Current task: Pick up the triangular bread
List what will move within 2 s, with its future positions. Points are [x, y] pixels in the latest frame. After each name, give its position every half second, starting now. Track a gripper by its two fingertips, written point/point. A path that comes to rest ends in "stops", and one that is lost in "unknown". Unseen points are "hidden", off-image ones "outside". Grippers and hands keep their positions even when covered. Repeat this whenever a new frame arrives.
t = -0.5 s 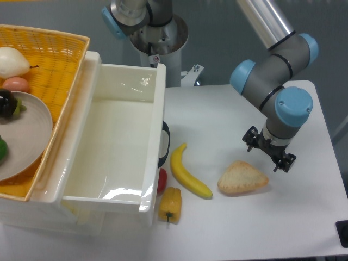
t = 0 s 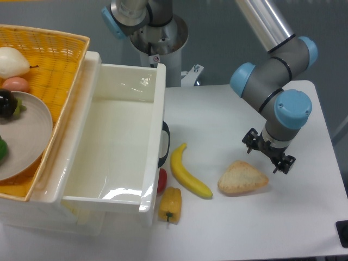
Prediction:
black robot gripper: [248, 153]/[274, 173] [243, 154]/[271, 171] [237, 157]/[265, 172] [238, 163]/[255, 173] [239, 170]/[246, 173]

